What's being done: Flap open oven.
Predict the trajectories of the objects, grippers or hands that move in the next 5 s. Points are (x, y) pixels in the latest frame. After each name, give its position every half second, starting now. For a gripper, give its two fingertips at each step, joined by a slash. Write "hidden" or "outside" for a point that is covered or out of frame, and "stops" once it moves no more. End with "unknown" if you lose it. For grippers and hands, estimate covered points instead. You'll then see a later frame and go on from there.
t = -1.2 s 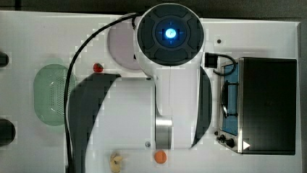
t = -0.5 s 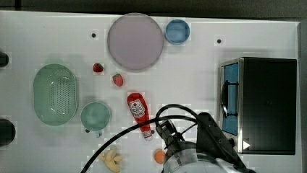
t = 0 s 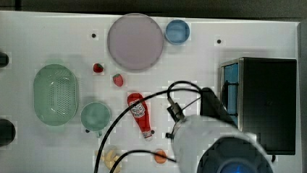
blue oven door with black handle: (230, 98) (230, 98) (230, 98) (230, 98) (230, 98) (230, 98) (224, 98) (212, 98) (205, 97) stops
gripper: (186, 131)/(180, 121) (211, 119)/(202, 113) (241, 107)/(232, 105) (245, 106)/(236, 104) (238, 105)/(230, 104) (239, 104)/(231, 104) (226, 102)/(219, 102) (201, 99)/(195, 100) (188, 101)/(182, 101) (181, 101)/(175, 101) (171, 82)/(165, 76)

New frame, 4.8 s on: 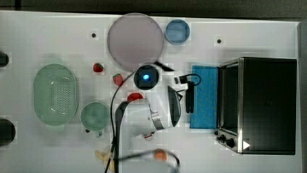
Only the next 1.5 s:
gripper: (173, 94)/(167, 90) (178, 83)/(171, 75) (189, 96)/(181, 86) (181, 100)/(174, 91)

